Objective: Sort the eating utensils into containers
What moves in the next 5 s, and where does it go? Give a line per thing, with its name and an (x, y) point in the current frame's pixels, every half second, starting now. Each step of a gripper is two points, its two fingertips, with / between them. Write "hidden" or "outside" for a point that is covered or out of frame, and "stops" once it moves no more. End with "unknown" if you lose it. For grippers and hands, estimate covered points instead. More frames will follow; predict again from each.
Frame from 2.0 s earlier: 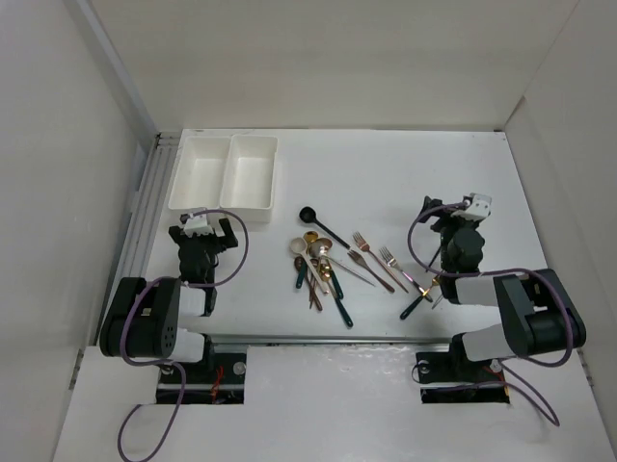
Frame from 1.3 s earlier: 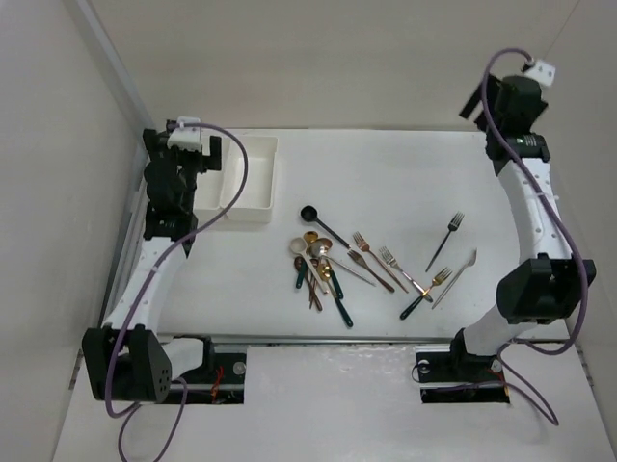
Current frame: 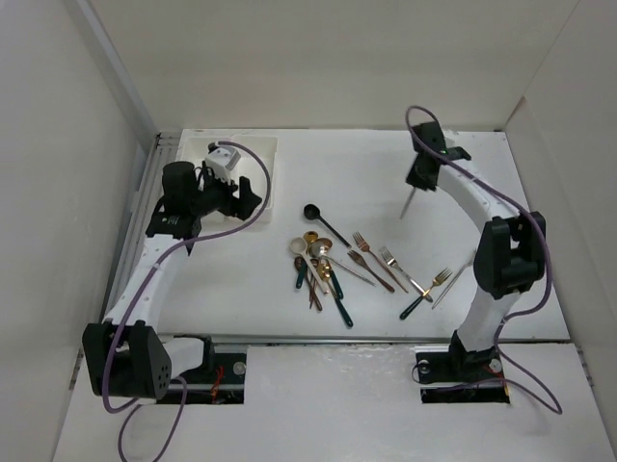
black fork: (414, 192) (330, 166) (274, 162) (259, 156) hidden hidden (211, 186) stops
slim pale silver fork: (455, 278) (455, 278) (455, 278) (455, 278) (455, 278) (455, 278) (455, 278) (458, 278) (462, 235) (394, 157) (312, 151)
shiny silver fork: (405, 273) (405, 273) (405, 273) (405, 273) (405, 273) (405, 273) (405, 273) (404, 273) (390, 258) stops
robot's left gripper: (239, 187)/(261, 198) (264, 169)/(284, 188) (275, 178)/(280, 181) (263, 172)/(265, 173) (199, 170)/(202, 170) (182, 170)/(209, 175) (184, 155)/(213, 159) (188, 159)/(217, 161) (218, 147)/(245, 155) (275, 159)/(292, 171) (296, 165)/(306, 172)
robot's right gripper: (417, 186)/(417, 186) (283, 154)/(283, 154) (269, 166)/(269, 166) (264, 162)/(283, 164) (366, 191)/(394, 202) (408, 259)/(423, 267) (453, 260)/(468, 278) (462, 276)/(464, 278) (486, 227)/(486, 227) (359, 125)/(359, 125) (289, 140)/(289, 140)

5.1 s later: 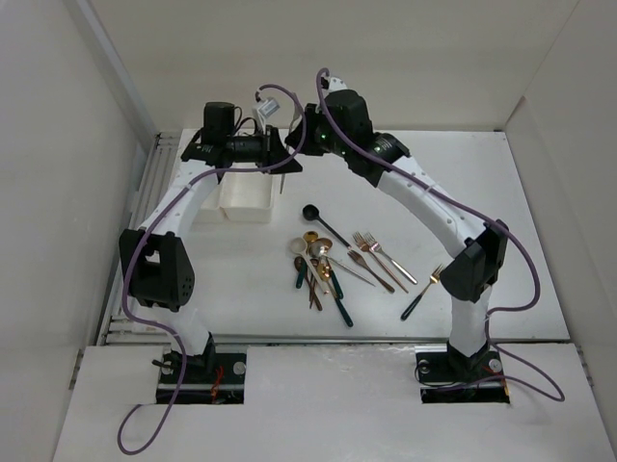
slim pale silver fork: (287, 149) (230, 125) (198, 168) (202, 182) stops
gold fork with green handle: (424, 292) (424, 292) (424, 292) (424, 292) (424, 292) (407, 274) (340, 203) (284, 144) (283, 142) (266, 129) (227, 145)
robot's left gripper: (300, 166)/(302, 167) (241, 144)/(243, 144) (200, 176)/(203, 176) (188, 178)/(210, 179) (185, 165)/(209, 164) (190, 152)/(211, 151) (246, 142)/(261, 146) (276, 139)/(281, 146) (285, 146)/(287, 154) (289, 148)/(289, 149) (205, 136)/(209, 136)
robot's right gripper: (287, 139)/(287, 139) (324, 138)/(349, 147) (424, 219)/(446, 234) (426, 282)/(442, 296) (405, 304)/(417, 313) (413, 306)/(415, 307) (353, 160)/(356, 161) (282, 173)/(284, 172) (279, 168)/(281, 167) (277, 170)/(288, 164) (333, 189)/(360, 186)

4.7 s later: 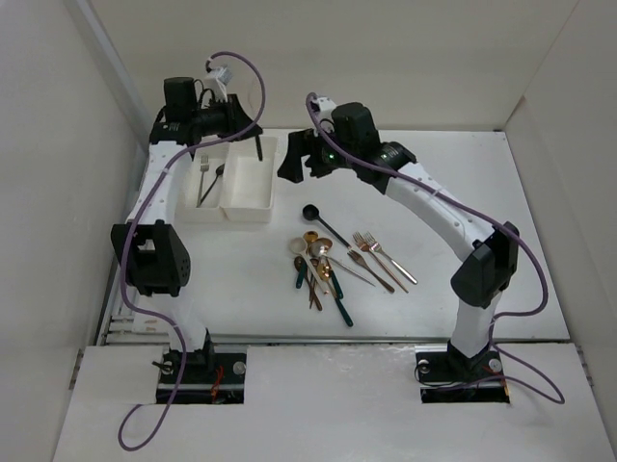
gold fork with green handle: (255, 122) (211, 159) (204, 176) (208, 180) stops
shiny silver fork: (390, 258) (390, 258) (392, 255) (394, 251) (388, 230) (342, 192) (296, 155) (253, 146) (219, 161) (212, 182) (211, 182)
robot's left gripper: (258, 129)/(261, 129) (196, 160)/(200, 160) (196, 175)/(213, 176) (183, 142)/(211, 141) (193, 118)/(225, 117) (277, 143)/(296, 154) (289, 159)/(294, 162) (285, 159)/(287, 159) (207, 161)/(209, 161) (191, 172)/(212, 172) (190, 160)/(213, 159)
robot's right gripper: (280, 172)/(305, 163) (367, 223)/(387, 221) (384, 253)/(402, 251) (388, 257)/(394, 256) (394, 208)/(394, 208) (307, 133)/(307, 133) (293, 147)/(293, 147) (285, 146)/(299, 153) (320, 190)/(349, 195) (376, 256)/(383, 257) (371, 260)/(380, 262)

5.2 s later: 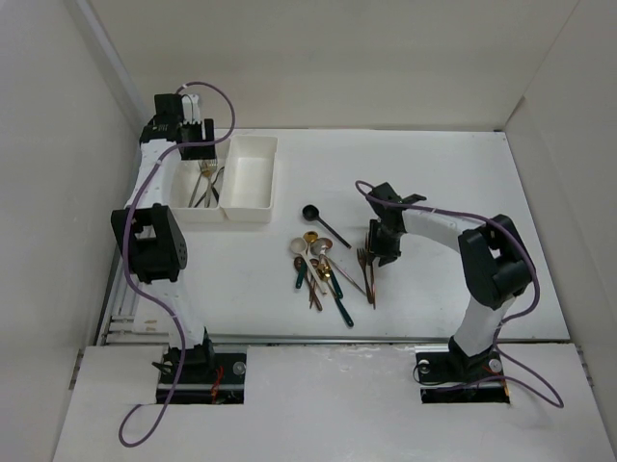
copper fork: (371, 269) (382, 244) (346, 194) (294, 164) (275, 159) (218, 167) (209, 177) stops
brown wooden fork: (366, 275) (366, 275) (366, 275) (366, 275) (366, 275) (366, 275) (366, 275) (367, 275) (363, 246) (346, 183) (308, 145)
robot's left gripper: (189, 156)/(213, 155) (203, 158)/(226, 158) (266, 151)/(280, 161) (291, 165)/(302, 175) (287, 167)/(288, 167) (208, 155)/(210, 156) (196, 168)/(211, 169) (194, 160)/(212, 160) (196, 157)/(214, 158) (247, 144)/(268, 154) (292, 157)/(304, 169)
robot's right gripper: (370, 262)/(379, 264) (385, 251)/(385, 251) (334, 123)/(334, 123) (288, 147)/(288, 147) (278, 147)/(289, 150) (306, 180)/(337, 183) (356, 249)/(375, 250) (360, 271)/(375, 272) (369, 274)/(369, 274) (349, 170)/(349, 170) (307, 148)/(307, 148)

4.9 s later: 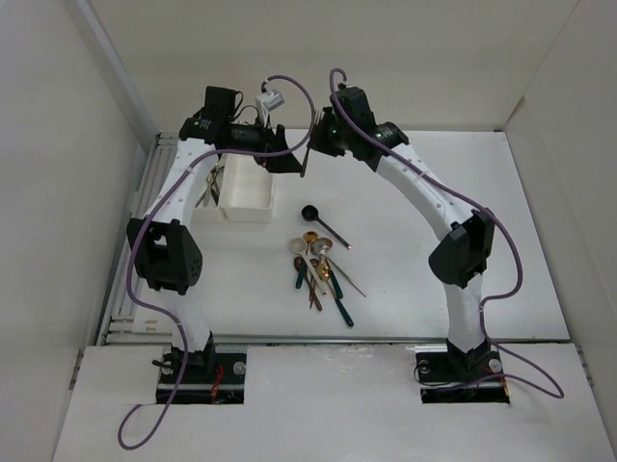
brown wooden fork: (310, 144) (296, 149) (267, 146) (201, 169) (201, 182) (202, 182) hidden hidden hidden (202, 182) (202, 182)
black spoon: (324, 226) (324, 226) (324, 226) (324, 226) (324, 226) (321, 220) (312, 153) (296, 155) (276, 164) (258, 179) (258, 177)
robot's left gripper: (292, 156)/(303, 169) (297, 167)/(305, 172) (263, 159)/(265, 159) (201, 169)/(204, 169) (194, 177)/(213, 179) (220, 147)/(242, 152) (285, 167)/(300, 177) (295, 180)/(296, 180) (246, 171)/(249, 171) (239, 179)/(254, 180) (217, 155)/(235, 155)
robot's right gripper: (310, 144)/(310, 144) (295, 150)/(295, 150) (284, 152)/(304, 158) (302, 194)/(330, 191) (317, 227)/(333, 224) (322, 221)/(323, 220) (309, 153)/(311, 153) (291, 159)/(293, 160) (293, 172)/(318, 178) (335, 255)/(351, 250) (339, 276)/(348, 271)

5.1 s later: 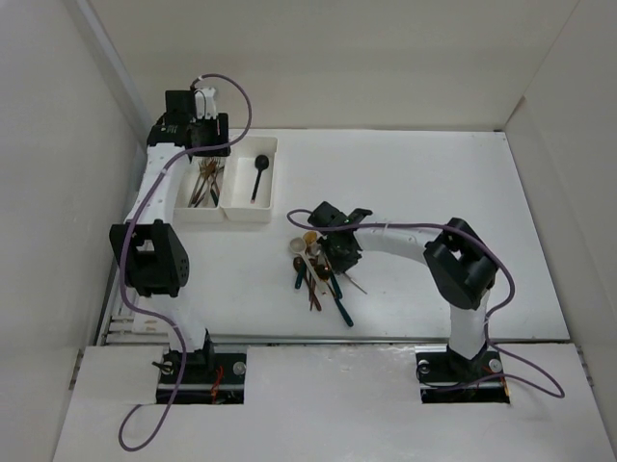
silver spoon: (337, 268) (322, 221) (261, 136) (258, 180) stops
beige spoon: (308, 264) (308, 264) (308, 264) (308, 264) (308, 264) (304, 249) (297, 226) (291, 202) (266, 148) (264, 178) (264, 179)
copper spoon: (318, 271) (321, 264) (321, 264) (321, 264) (321, 264) (319, 263) (316, 262) stops
robot's left gripper: (210, 149)/(230, 150) (184, 156)/(206, 155) (176, 160)/(199, 158) stops
robot's right gripper: (339, 271)/(343, 269) (318, 211)/(318, 211) (255, 147)/(255, 147) (241, 175)/(266, 175) (288, 193)/(295, 191) (311, 270)/(317, 266) (311, 265)/(311, 265) (298, 221)/(298, 221) (264, 150)/(264, 150) (246, 173)/(267, 173) (287, 171)/(300, 170)

